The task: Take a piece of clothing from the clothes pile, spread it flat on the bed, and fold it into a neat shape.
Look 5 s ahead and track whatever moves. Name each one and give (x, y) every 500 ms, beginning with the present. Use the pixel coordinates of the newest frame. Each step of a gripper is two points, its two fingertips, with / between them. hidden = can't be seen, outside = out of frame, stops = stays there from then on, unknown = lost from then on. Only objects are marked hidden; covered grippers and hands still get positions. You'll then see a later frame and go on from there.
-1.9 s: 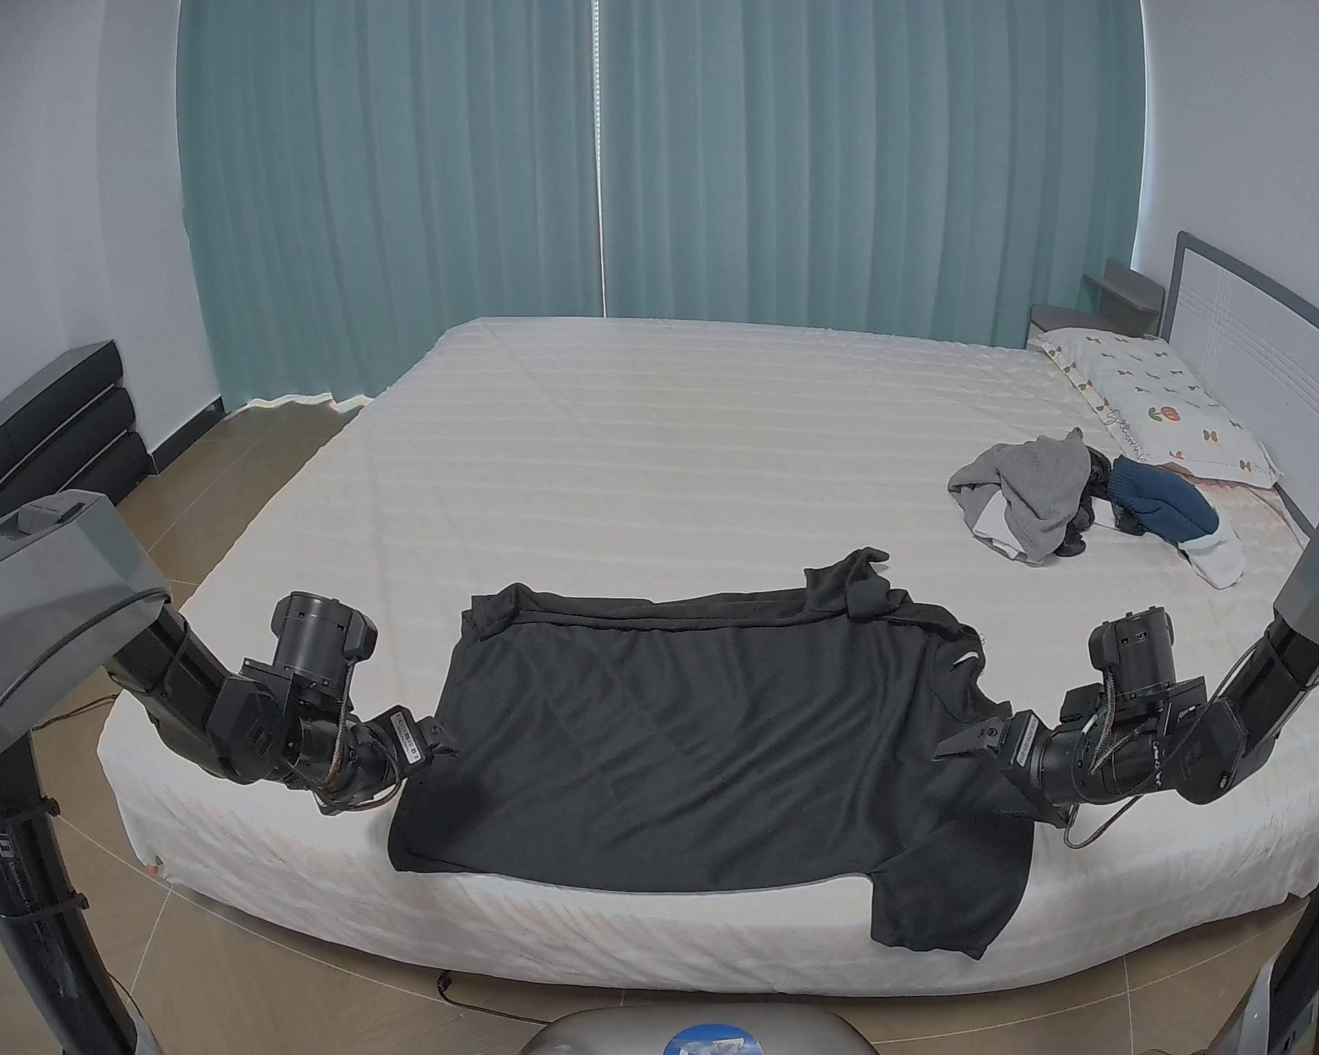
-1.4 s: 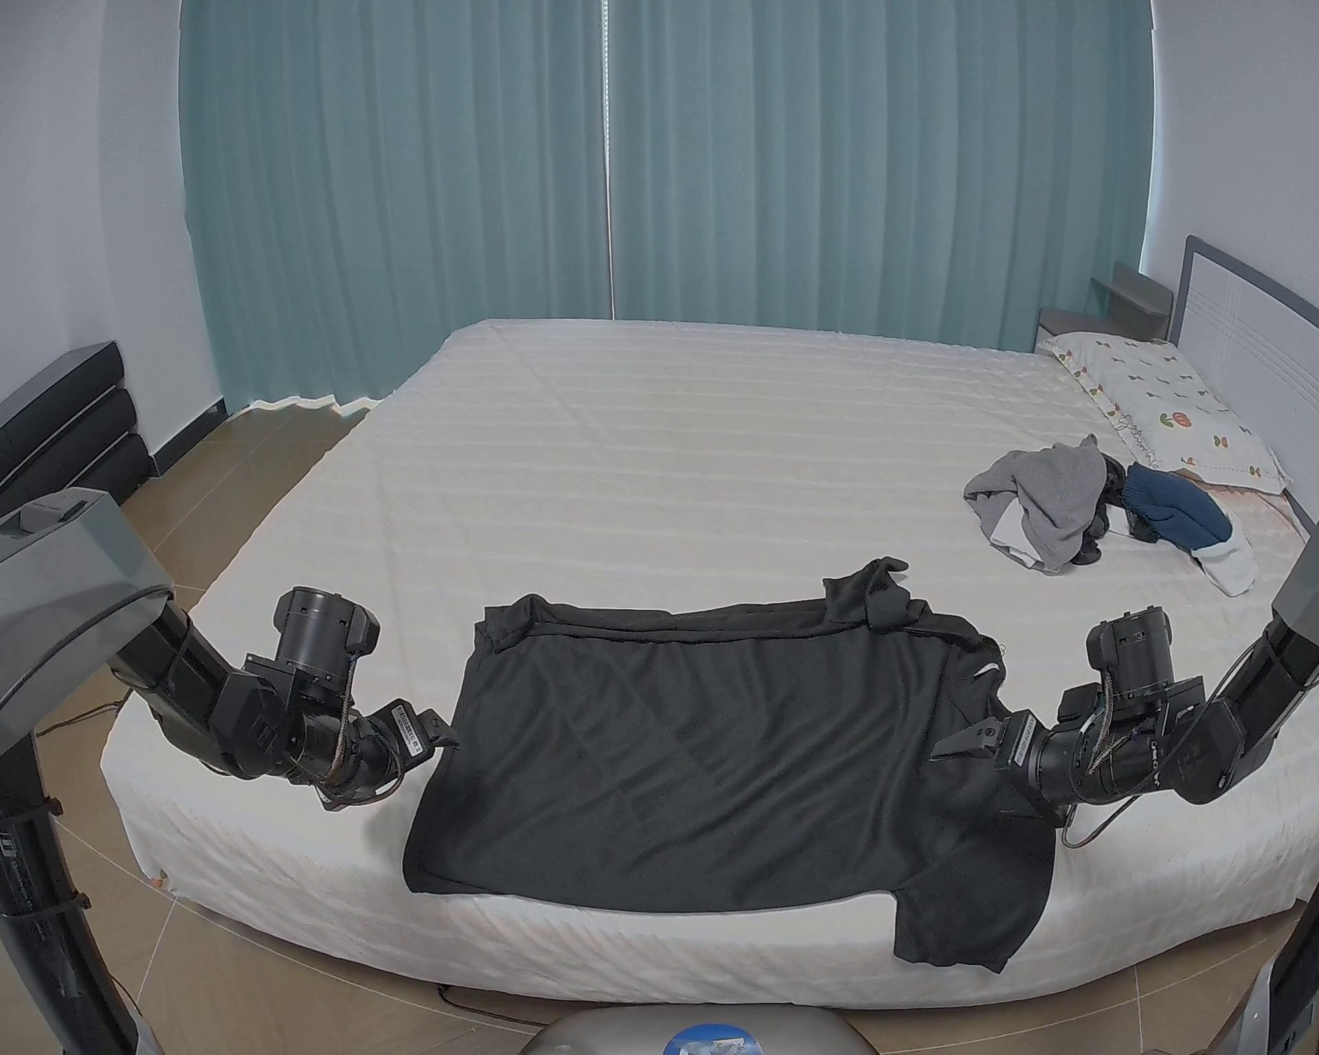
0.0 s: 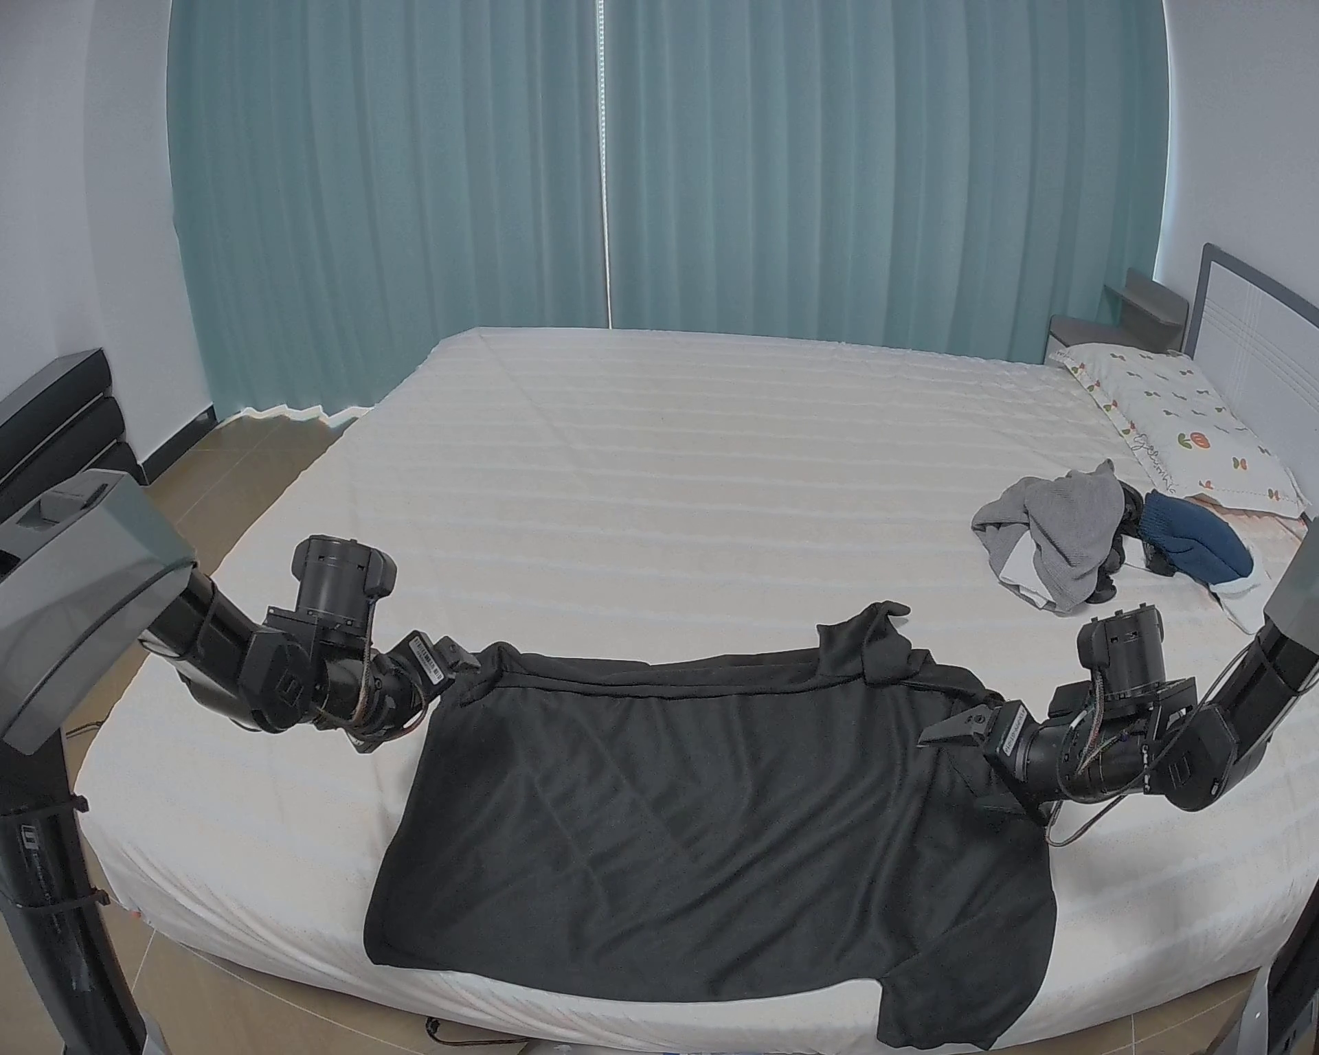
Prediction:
robot's left gripper: (408, 721)/(479, 663) (445, 703)/(510, 648) (472, 659)/(481, 651) (446, 595)/(448, 591) stops
robot's right gripper: (922, 729)/(975, 792) (917, 718)/(963, 788) (916, 717)/(963, 786) (916, 703)/(961, 773) (905, 640)/(951, 708) (853, 625)/(907, 688) (874, 627)/(876, 630) (897, 552)/(899, 555) (887, 537)/(937, 587) (889, 539)/(935, 600) (853, 566)/(903, 626)

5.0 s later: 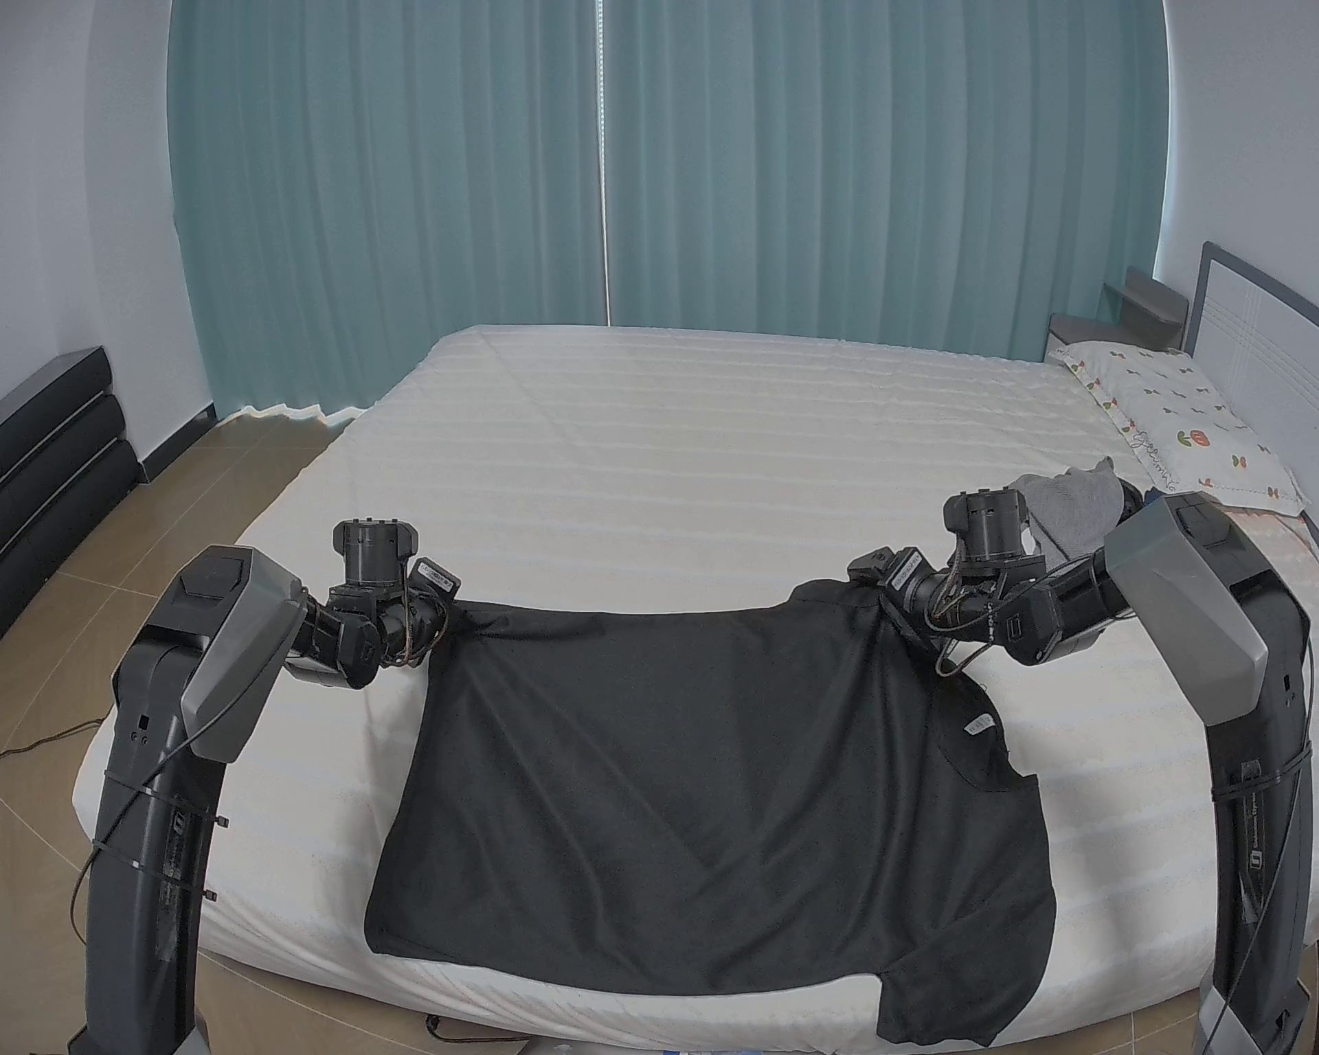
black T-shirt: (728, 799) (728, 799) (728, 799) (728, 799) (728, 799) (728, 787) (736, 760) (732, 773) stops
robot's left gripper: (445, 603)/(447, 600) (445, 603)/(447, 600) (445, 604)/(447, 600) (445, 604)/(447, 600) (444, 605)/(446, 601) (431, 585)/(433, 581) (430, 579)/(432, 576) (428, 600)/(445, 570) (405, 629)/(441, 565) (372, 658)/(408, 582) (368, 786)/(409, 699)
robot's right gripper: (853, 566)/(903, 626) (855, 577)/(907, 629) (910, 557)/(959, 606) (921, 581)/(973, 617) (931, 605)/(948, 615) (955, 565)/(958, 567) (965, 535)/(968, 537) (936, 557)/(971, 580) (938, 565)/(986, 605) (978, 619)/(1017, 681) (1007, 714)/(1043, 785)

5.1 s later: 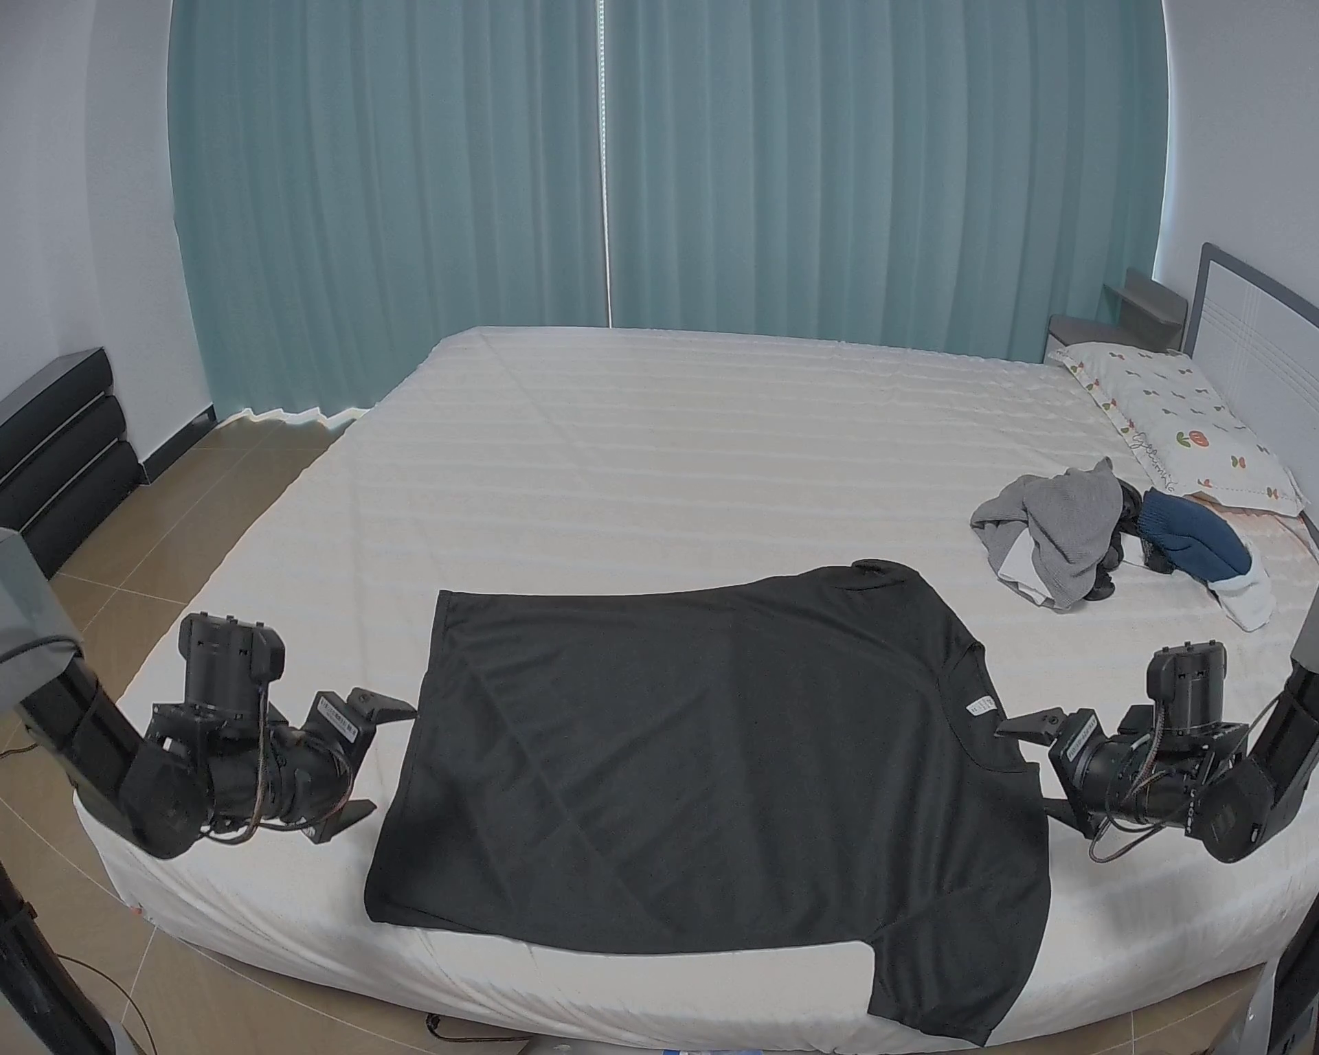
black T-shirt: (732, 775) (732, 725) (723, 708) (698, 713) stops
robot's left gripper: (377, 813)/(416, 724) (386, 852)/(424, 765) (390, 848)/(428, 760) (351, 829)/(394, 750) (336, 834)/(382, 763) (356, 815)/(359, 811) (337, 823)/(341, 820) stops
robot's right gripper: (1006, 727)/(1042, 799) (1006, 746)/(1042, 817) (1004, 749)/(1041, 819) (996, 754)/(1035, 823) (995, 758)/(1033, 826) (994, 760)/(1033, 828) (980, 799)/(1030, 852) (941, 820)/(998, 856) (919, 862)/(978, 887) (917, 867)/(976, 893) (965, 875)/(969, 876)

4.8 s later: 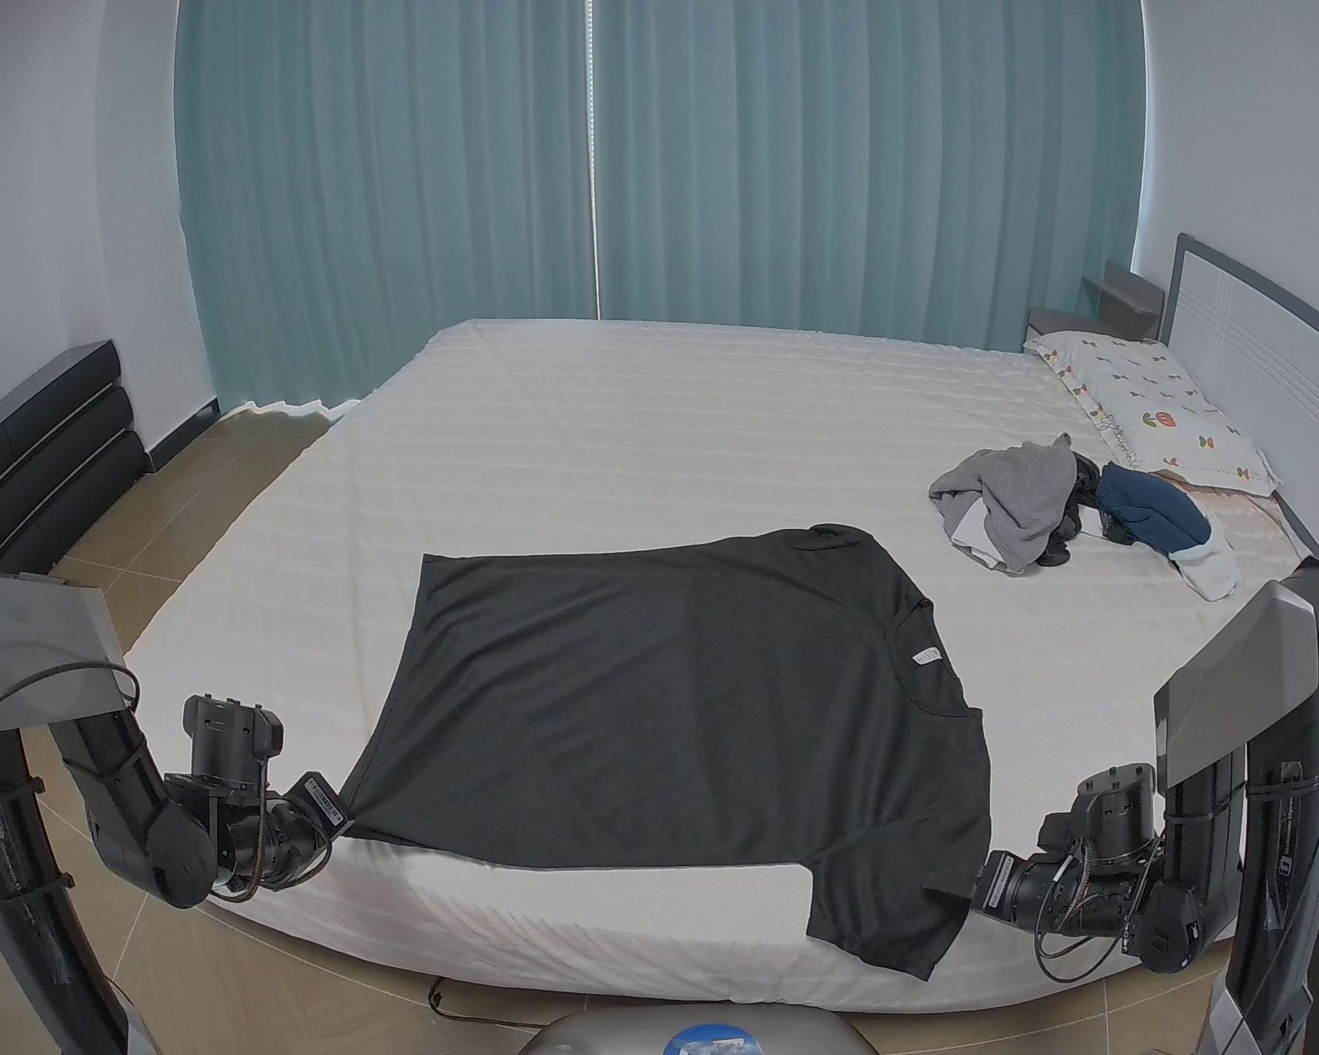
black T-shirt: (690, 715) (690, 715) (692, 719) (692, 736) (691, 755) (692, 779) (693, 791) (695, 778) (697, 766) (698, 754) (692, 754)
robot's left gripper: (336, 827)/(340, 824) (336, 829)/(339, 826) (321, 837)/(325, 835) (309, 845)/(313, 843) (297, 867)/(301, 866) (296, 901)/(301, 900) (294, 935)/(299, 935) (286, 931)/(290, 930) (278, 819)/(282, 817) (278, 784)/(282, 782) (301, 766)/(305, 764)
robot's right gripper: (943, 873)/(968, 884) (971, 882)/(975, 883) (985, 910)/(989, 911) (992, 945)/(996, 946) (1000, 968)/(1004, 968) (1016, 986)/(1021, 985) (1026, 991)/(1031, 990) (1034, 979)/(1038, 978) (1042, 853)/(1047, 853) (1048, 806)/(1052, 806) (1020, 770)/(1024, 770)

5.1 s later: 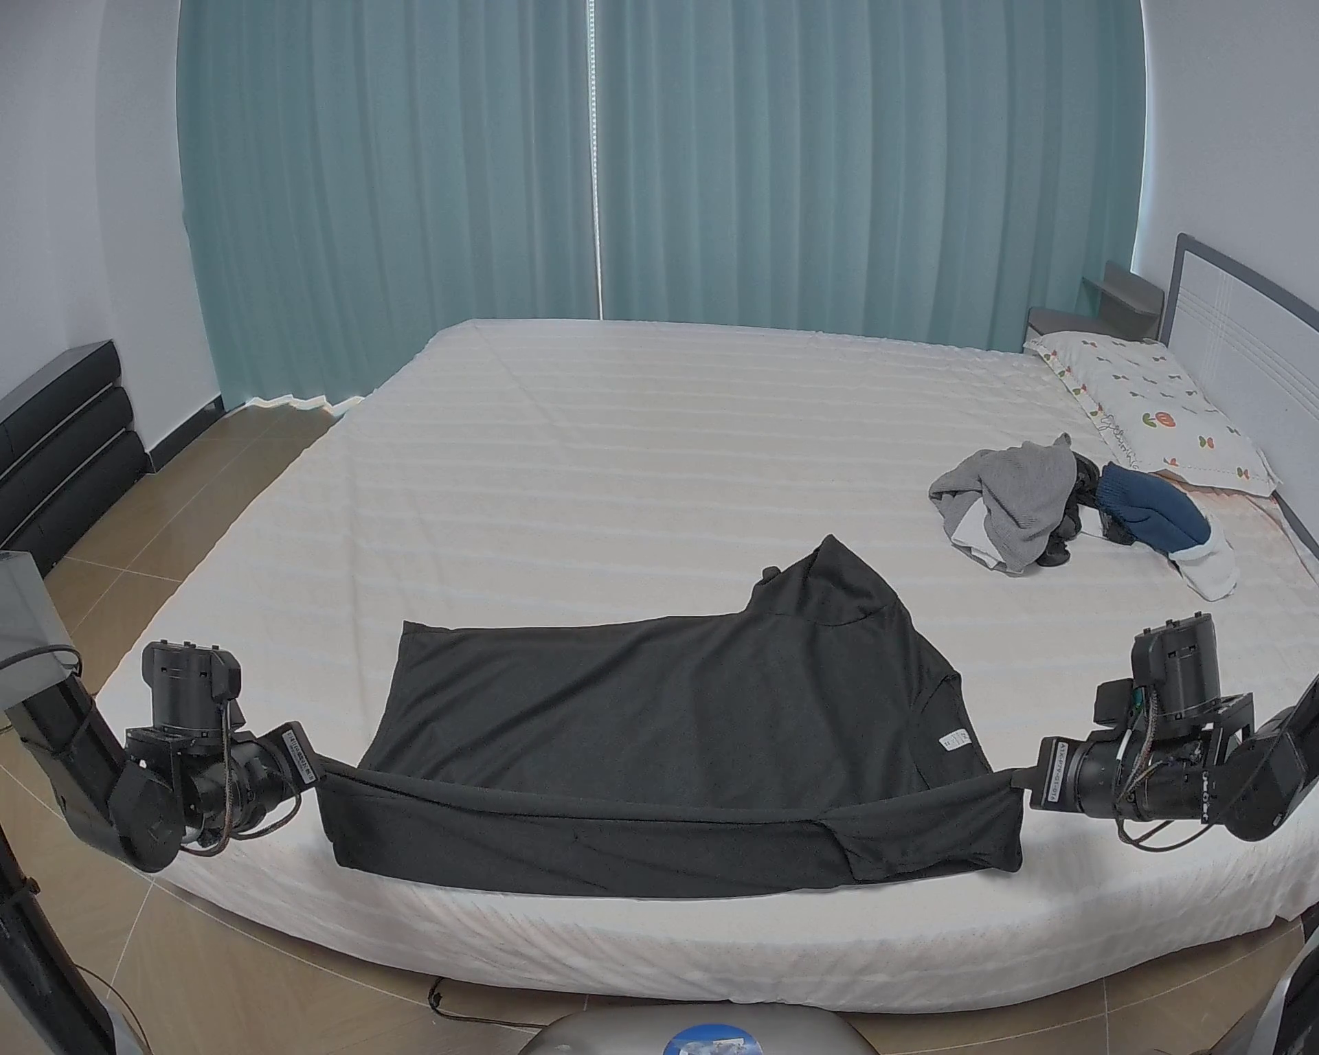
black T-shirt: (690, 754) (692, 752) (697, 752) (696, 756) (695, 760) (692, 760) (692, 760) (692, 760) (692, 778) (692, 793) (692, 800)
robot's left gripper: (305, 761)/(309, 759) (308, 756)/(313, 754) (301, 778)/(306, 776) (279, 831)/(284, 830) (303, 793)/(308, 792) (329, 779)/(334, 777) (314, 785)/(383, 758) (307, 784)/(380, 737) (321, 805)/(380, 738) (332, 835)/(391, 769) (339, 841)/(398, 779)
robot's right gripper: (1019, 767)/(1023, 768) (1037, 764)/(1041, 765) (1067, 819)/(1071, 819) (1073, 854)/(1077, 854) (1046, 805)/(1050, 805) (1004, 778)/(1008, 779) (972, 763)/(1012, 772) (972, 744)/(1037, 788) (970, 773)/(1028, 828) (933, 844)/(1000, 895) (939, 836)/(1004, 885)

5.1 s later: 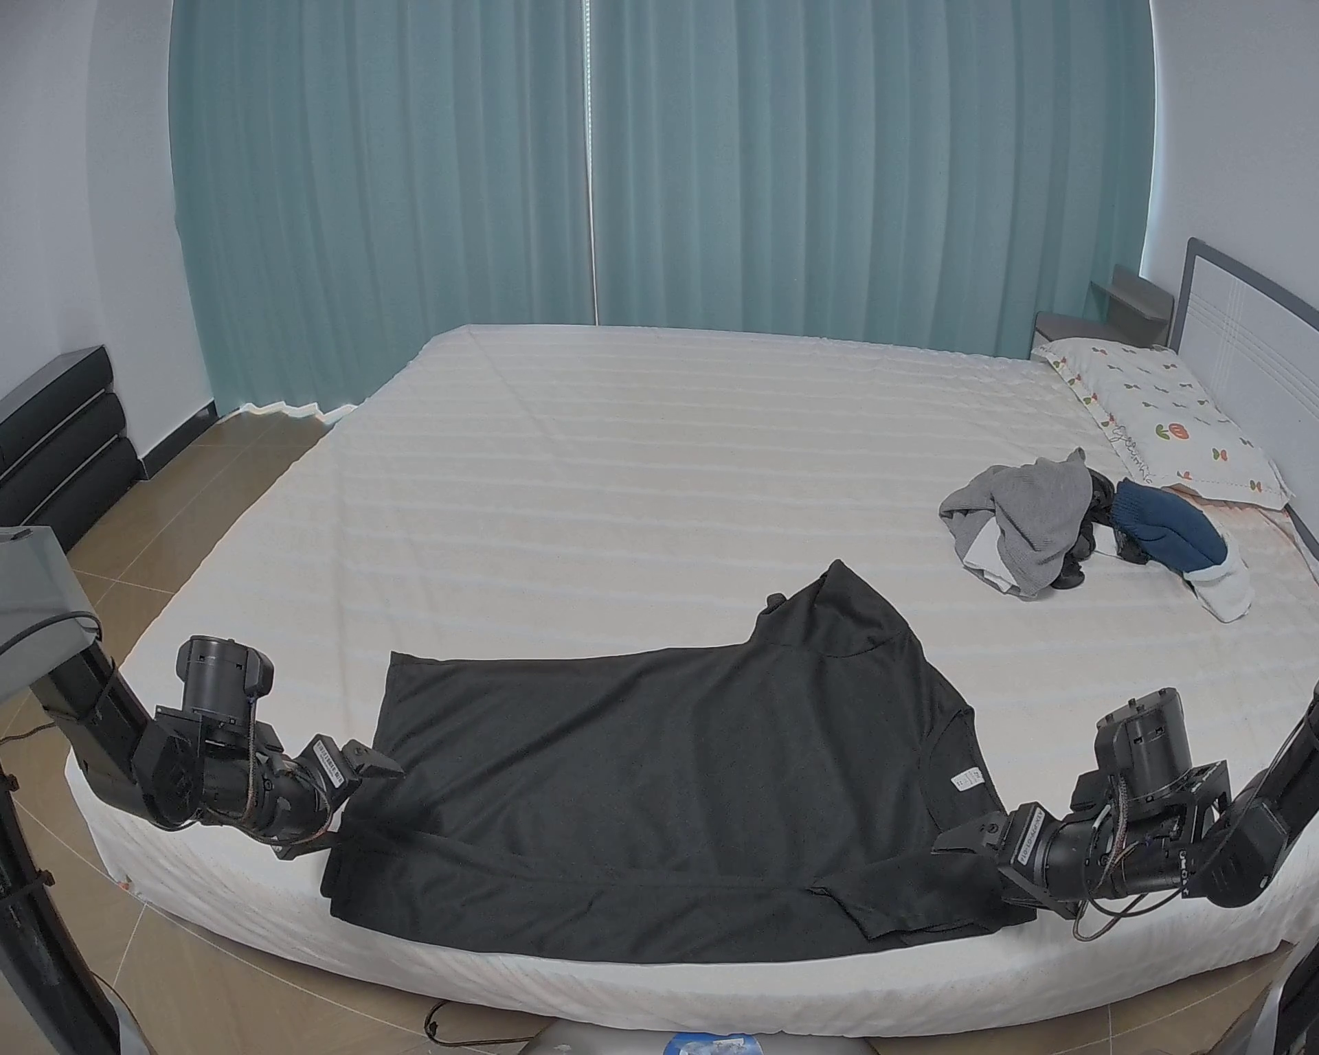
robot's left gripper: (341, 832)/(399, 769) (336, 826)/(394, 765) (351, 802)/(354, 798) (327, 784)/(329, 780) (328, 785)/(331, 781) (329, 788)/(332, 784) (329, 790)/(332, 786) (325, 786)/(328, 782) (316, 790)/(319, 786) (331, 780)/(334, 776) (318, 809)/(360, 752)
robot's right gripper: (944, 833)/(1008, 882) (956, 823)/(1019, 872) (972, 803)/(1032, 855) (973, 770)/(1028, 817) (952, 797)/(1010, 822) (934, 809)/(991, 833) (977, 826)/(980, 827) (1016, 807)/(1018, 808) (1023, 788)/(1025, 790) (994, 762)/(997, 763) (952, 740)/(998, 782)

